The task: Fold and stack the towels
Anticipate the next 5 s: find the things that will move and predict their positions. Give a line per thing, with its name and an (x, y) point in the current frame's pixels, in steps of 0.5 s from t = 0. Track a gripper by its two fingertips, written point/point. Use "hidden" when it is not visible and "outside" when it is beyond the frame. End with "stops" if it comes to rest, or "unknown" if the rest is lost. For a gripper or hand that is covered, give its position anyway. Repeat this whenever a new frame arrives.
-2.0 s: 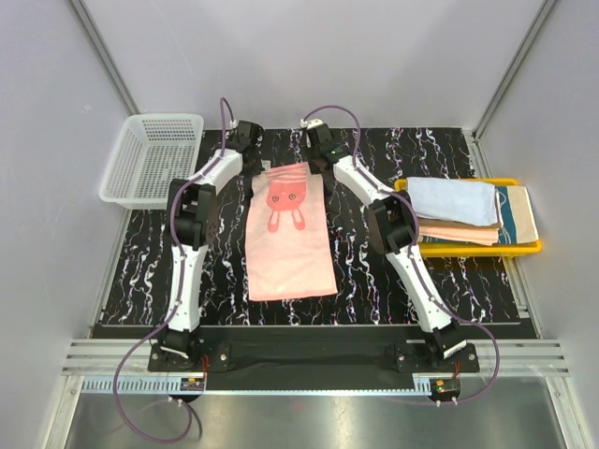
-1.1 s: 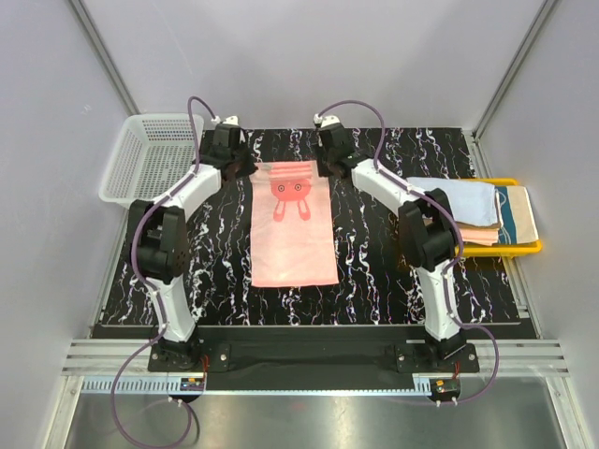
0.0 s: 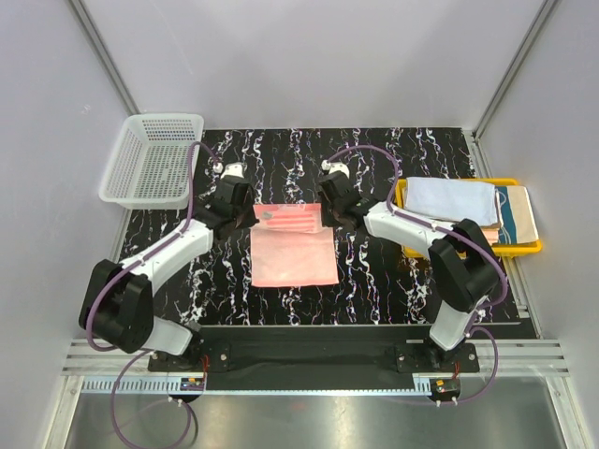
robot's left gripper: (252, 216)/(252, 216) (255, 224)/(255, 224) (254, 229)/(254, 229) (253, 239)/(253, 239) (252, 241)/(252, 241) (255, 257)/(255, 257) (255, 261)/(255, 261) (254, 259)/(254, 259) (249, 265)/(255, 265) (257, 247)/(263, 247) (261, 252)/(266, 252)
robot's right gripper: (326, 218)/(326, 218) (328, 224)/(328, 224) (329, 230)/(329, 230) (330, 237)/(330, 237) (328, 241)/(328, 241) (330, 252)/(330, 252) (330, 258)/(330, 258) (329, 260)/(329, 260) (329, 265)/(338, 264) (320, 250)/(330, 248) (320, 250)/(328, 248)

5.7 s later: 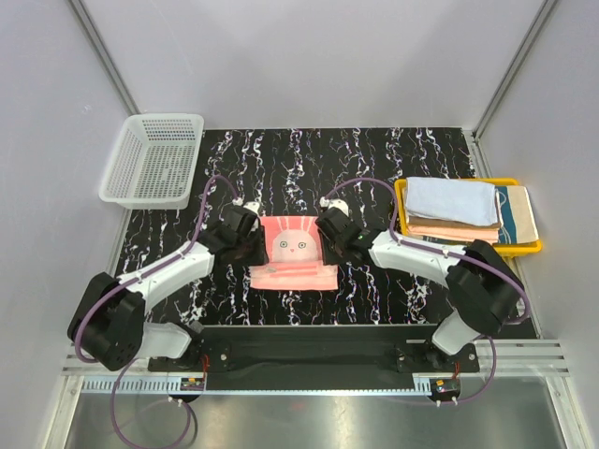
pink bunny towel: (294, 254) (294, 254) (294, 254) (294, 254) (295, 252) (296, 251) (296, 250) (296, 250) (296, 249) (296, 245) (298, 235)
robot's left gripper: (263, 260)/(268, 260) (261, 266)/(266, 266) (255, 245)/(262, 245) (251, 221)/(257, 220) (254, 216)/(258, 215) (254, 212)/(262, 210) (253, 210)/(261, 208) (253, 223)/(261, 222) (254, 218)/(261, 217) (258, 213)/(262, 212) (263, 201)/(263, 201)
robot's right gripper: (324, 258)/(331, 257) (328, 266)/(335, 265) (326, 249)/(335, 248) (329, 218)/(338, 218) (329, 218)/(337, 218) (330, 215)/(338, 215) (330, 212)/(341, 211) (329, 211)/(340, 211) (329, 215)/(338, 214) (333, 213)/(333, 213) (338, 204)/(338, 204)

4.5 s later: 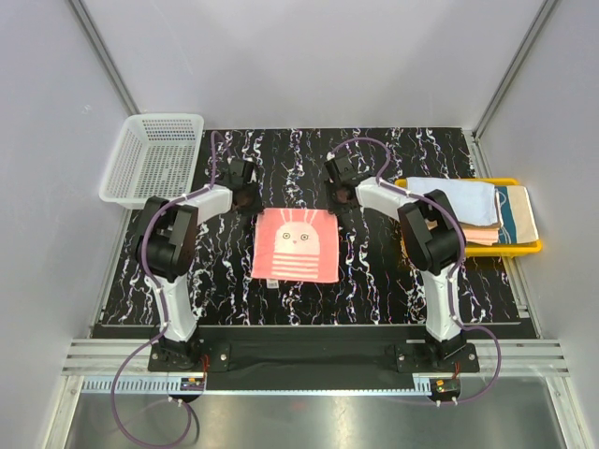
robot's left gripper: (258, 212)/(262, 211) (263, 200)/(263, 200) (259, 199)/(259, 199) (259, 208)/(259, 208) (262, 196)/(268, 194) (264, 192)/(271, 191) (261, 200)/(272, 199) (264, 198)/(274, 198) (270, 198)/(272, 198) (269, 193)/(269, 193) (267, 187)/(267, 187)
robot's right gripper: (333, 212)/(333, 212) (338, 204)/(338, 204) (340, 199)/(340, 199) (342, 212)/(342, 212) (335, 203)/(340, 203) (340, 200)/(351, 200) (343, 206)/(351, 206) (344, 206)/(346, 206) (343, 205)/(343, 205) (343, 201)/(343, 201) (345, 193)/(345, 193)

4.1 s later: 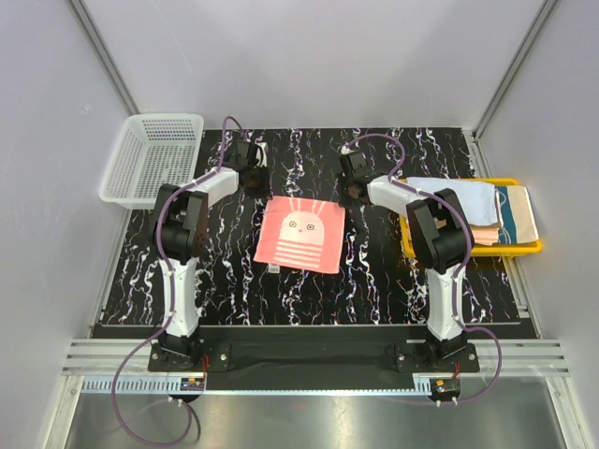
robot's left gripper: (271, 197)/(271, 197) (269, 188)/(269, 188) (266, 192)/(266, 192) (261, 208)/(261, 208) (258, 223)/(258, 223) (255, 230)/(255, 230) (249, 237)/(252, 236) (267, 236)/(268, 236) (264, 249)/(266, 248) (278, 230)/(280, 230) (290, 246)/(291, 246)
robot's right gripper: (343, 204)/(343, 204) (344, 197)/(344, 197) (346, 201)/(346, 201) (337, 217)/(337, 217) (339, 237)/(339, 237) (336, 250)/(336, 250) (336, 248)/(344, 247) (331, 248)/(337, 248) (334, 269)/(340, 269) (331, 247)/(346, 248) (327, 249)/(341, 250)

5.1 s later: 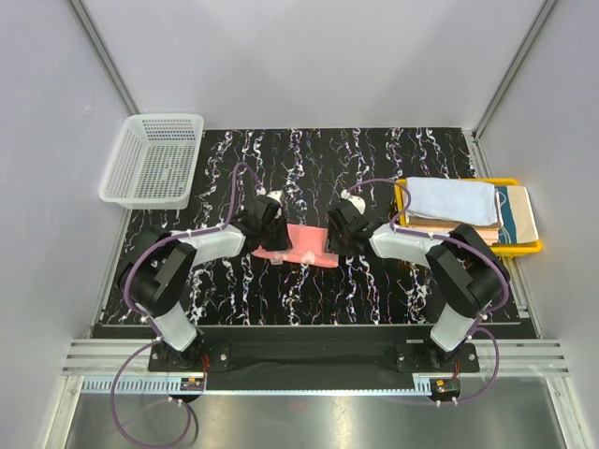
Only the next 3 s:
pink bunny towel: (297, 245) (320, 238) (344, 231) (367, 225) (398, 201) (406, 188) (428, 195)
robot's left gripper: (290, 246)/(292, 246) (293, 245)/(294, 245) (294, 227)/(296, 227) (287, 236)/(289, 236) (289, 242)/(291, 242) (291, 244)/(293, 244) (294, 246)/(296, 246)
robot's right gripper: (327, 248)/(339, 250) (333, 249)/(334, 249) (364, 237)/(365, 237) (392, 203)/(393, 203) (408, 172)/(409, 171) (428, 155)/(429, 155) (469, 194)/(472, 193)

